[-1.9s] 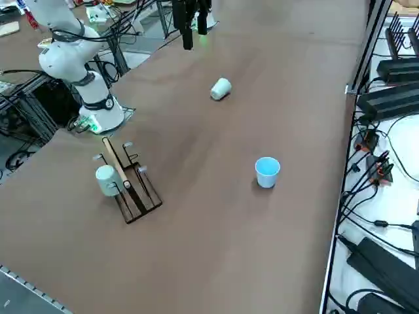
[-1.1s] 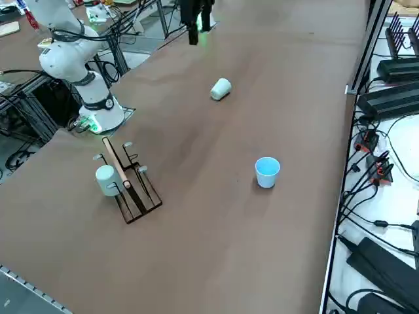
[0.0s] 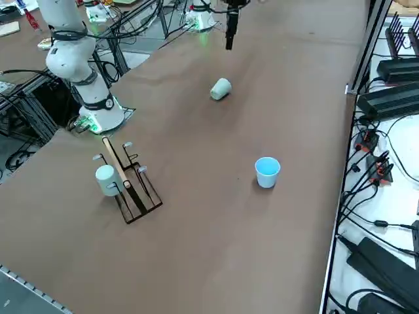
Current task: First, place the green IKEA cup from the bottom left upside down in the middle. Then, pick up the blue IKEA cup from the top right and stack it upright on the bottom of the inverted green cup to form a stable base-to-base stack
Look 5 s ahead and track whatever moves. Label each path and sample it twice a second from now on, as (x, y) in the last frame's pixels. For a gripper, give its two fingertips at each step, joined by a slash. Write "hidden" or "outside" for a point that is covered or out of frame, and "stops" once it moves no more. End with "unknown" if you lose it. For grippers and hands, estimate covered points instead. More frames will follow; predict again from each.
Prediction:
gripper: (229, 48)/(228, 38) (230, 33)/(225, 25) (230, 44)/(221, 35) (232, 64)/(221, 55) (225, 83)/(214, 75) (223, 85)/(211, 78) (226, 89)/(211, 83) (226, 92)/(212, 87) (227, 94)/(213, 89) (228, 94)/(215, 90) (229, 91)/(216, 85)

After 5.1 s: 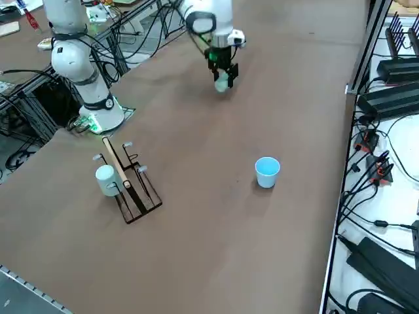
pale green cup: (223, 80) (227, 78) (230, 76) (230, 78) (228, 83) (226, 92) (224, 102) (220, 114) (217, 126) (216, 131) (215, 136)
gripper: (231, 87)/(217, 81) (238, 76)/(223, 70) (240, 79)/(223, 75) (240, 85)/(222, 81) (236, 88)/(218, 83) (235, 93)/(218, 88) (231, 99)/(214, 96) (228, 115)/(211, 111) (224, 127)/(207, 123) (223, 134)/(205, 129) (223, 137)/(205, 132)

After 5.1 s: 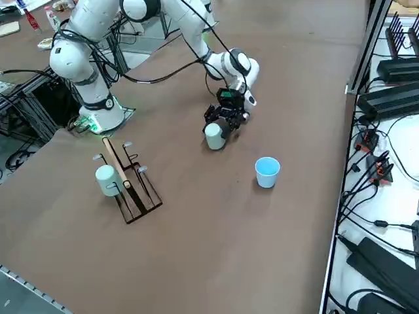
pale green cup: (215, 137) (215, 137) (216, 137) (217, 136) (218, 135) (220, 134) stops
gripper: (223, 137)/(205, 132) (224, 138)/(206, 133) (224, 138)/(206, 132) (224, 137)/(206, 131) (227, 136)/(209, 130) (231, 134)/(214, 129) (233, 136)/(216, 131) (240, 128)/(223, 123) (247, 115)/(231, 109) (247, 119)/(236, 108) (253, 144)/(248, 128)

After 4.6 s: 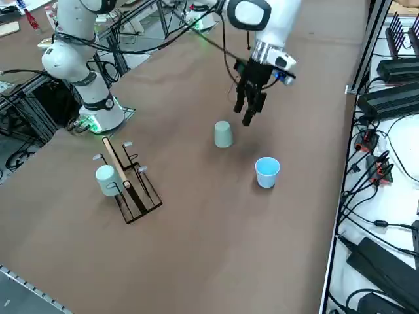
blue cup: (267, 172) (267, 172) (267, 172) (267, 172) (267, 172) (257, 153) (247, 134) (231, 118) (222, 110) (221, 112) (219, 114)
gripper: (246, 125)/(237, 112) (258, 148)/(254, 132) (275, 159)/(273, 142) (269, 172)/(268, 155) (266, 173)/(268, 163) (265, 162)/(265, 162) (250, 129)/(250, 129) (234, 107)/(235, 107) (224, 106)/(224, 106) (223, 107)/(224, 107) (225, 111)/(225, 110)

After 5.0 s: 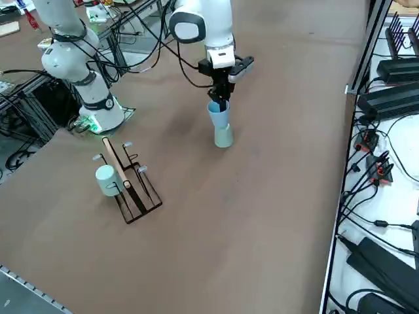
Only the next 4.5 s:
gripper: (225, 111)/(225, 110) (225, 112)/(225, 111) (225, 113)/(225, 112) (222, 116)/(228, 111) (219, 116)/(232, 104) (221, 112)/(233, 100) (220, 105)/(233, 94) (219, 91)/(232, 80) (215, 69)/(228, 59) (208, 59)/(219, 48)

